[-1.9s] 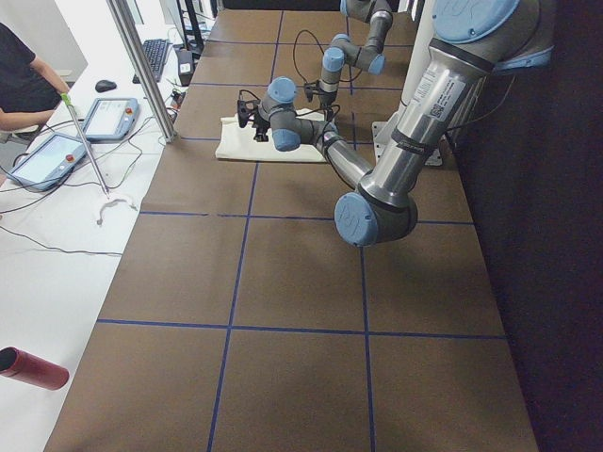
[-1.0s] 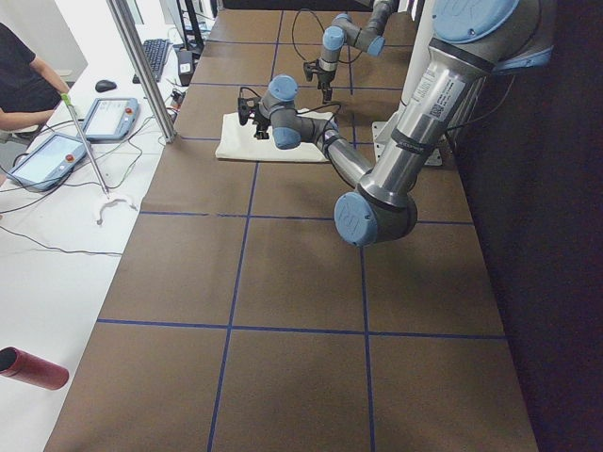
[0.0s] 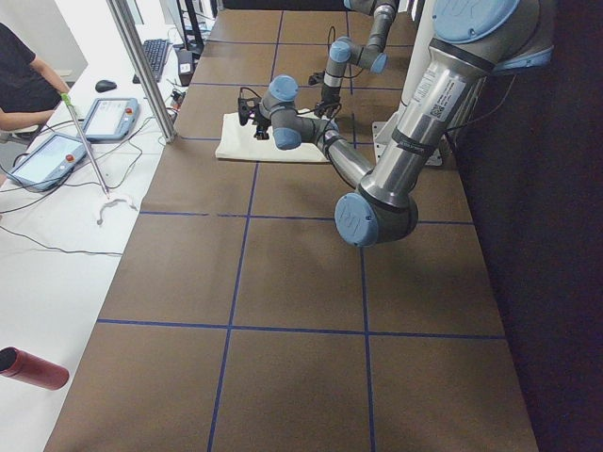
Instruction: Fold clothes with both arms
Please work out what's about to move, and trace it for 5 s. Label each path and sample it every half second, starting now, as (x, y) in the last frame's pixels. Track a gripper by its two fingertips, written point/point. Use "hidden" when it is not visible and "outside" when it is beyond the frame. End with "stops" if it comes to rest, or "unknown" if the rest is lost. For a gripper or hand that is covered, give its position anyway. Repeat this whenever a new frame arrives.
robot's left gripper: (256, 137)/(254, 125) (256, 138)/(255, 126) (257, 137)/(255, 125) (257, 137)/(255, 125) (257, 137)/(255, 125) (257, 137)/(255, 125) (264, 139)/(262, 126) (304, 151)/(299, 140) (326, 158)/(321, 148) (333, 160)/(328, 150) (336, 157)/(334, 155)
robot's right gripper: (319, 123)/(328, 119) (320, 122)/(329, 118) (323, 121)/(332, 116) (324, 121)/(332, 117) (325, 121)/(331, 118) (328, 120)/(329, 120) (328, 117)/(329, 116) stops

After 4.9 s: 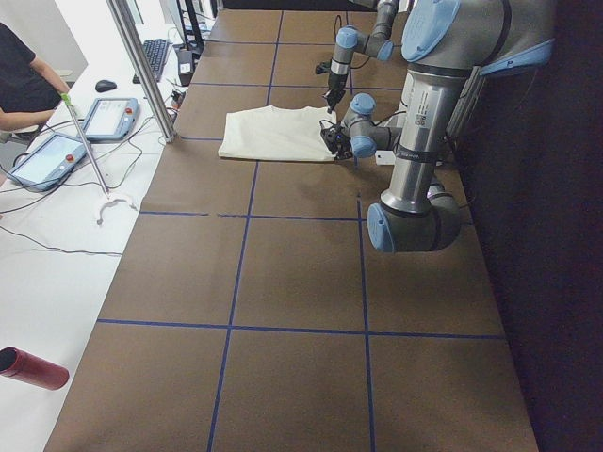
cream cloth garment: (279, 135) (286, 134) (296, 134) (304, 135) (296, 135) (291, 135) (287, 137) stops
robot's left gripper: (337, 159)/(333, 153) (336, 153)/(336, 152) (354, 142)/(354, 142) (359, 127)/(359, 127) (316, 122)/(316, 121) (283, 129)/(283, 129) (265, 139)/(264, 139) (255, 139)/(254, 134) (264, 147)/(263, 144) (274, 154)/(274, 154) (285, 153)/(285, 153)
robot's right gripper: (330, 113)/(330, 113) (330, 112)/(331, 112) (344, 103)/(345, 103) (353, 99)/(353, 98) (326, 95)/(327, 94) (297, 101)/(298, 101) (281, 110)/(282, 110) (275, 115)/(276, 115) stops

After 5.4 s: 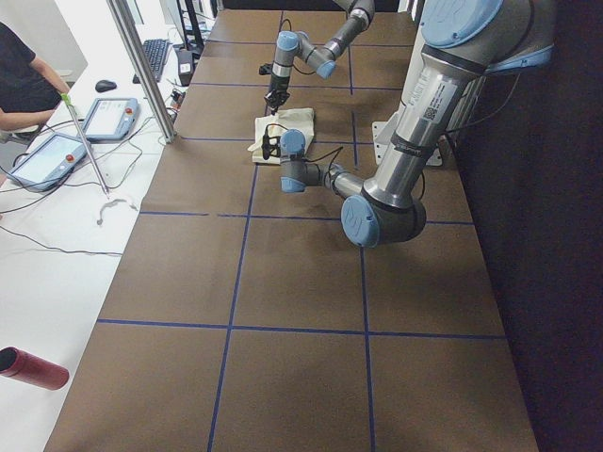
robot's left gripper: (288, 153)/(288, 153) (292, 153)/(292, 153) (305, 155)/(305, 155) (318, 159)/(318, 159) (308, 147)/(308, 147) (296, 136)/(296, 136) (299, 144)/(299, 144) (298, 150)/(298, 150) (298, 157)/(298, 157) stops
robot's right gripper: (274, 115)/(274, 115) (274, 115)/(274, 115) (273, 115)/(274, 115) (273, 115)/(274, 114) (272, 114)/(273, 114) (272, 114)/(273, 113) (272, 113)/(272, 113) (272, 113)/(272, 113) (272, 113)/(272, 113) (271, 113)/(272, 113) (261, 104)/(267, 103)

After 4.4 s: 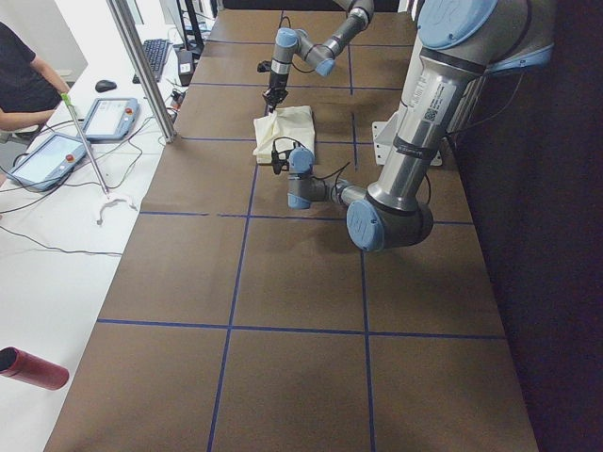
robot's left gripper: (298, 158)/(298, 158) (295, 159)/(295, 159) (287, 152)/(287, 152) (279, 146)/(279, 146) (274, 158)/(274, 158) (267, 164)/(267, 164) (265, 174)/(265, 174) (256, 210)/(257, 210) (228, 257)/(228, 257) (229, 284)/(232, 278) (242, 307)/(249, 288)
robot's right gripper: (272, 113)/(272, 113) (263, 106)/(267, 105) (255, 98)/(270, 96) (262, 103)/(277, 100) (263, 103)/(278, 101) (264, 102)/(279, 100) (265, 87)/(278, 83) (276, 55)/(283, 50) (282, 18)/(284, 10) outside outside

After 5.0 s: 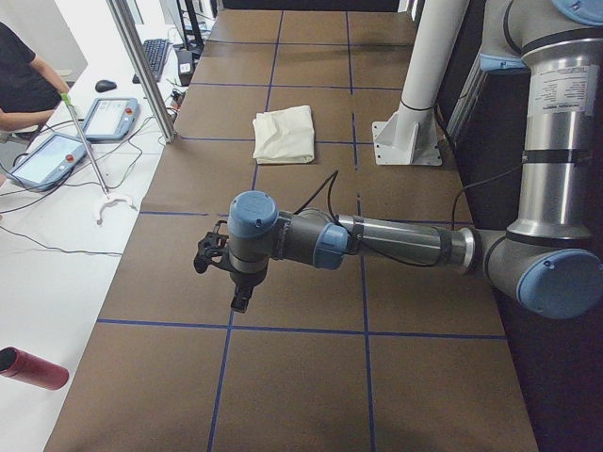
robot's left gripper: (242, 308)/(249, 289) (259, 329)/(267, 295) (258, 327)/(267, 293) (250, 318)/(260, 285) (264, 330)/(270, 295) (279, 338)/(281, 303) (281, 339)/(283, 304) (280, 337)/(283, 302) (279, 336)/(282, 301) stops
robot's right gripper: outside (305, 2)/outside (305, 3)/outside (305, 4)/outside (305, 4)/outside (306, 4)/outside (306, 5)/outside (306, 5)/outside (303, 9)/(302, 0) (303, 11)/(302, 2) (308, 11)/(303, 3)

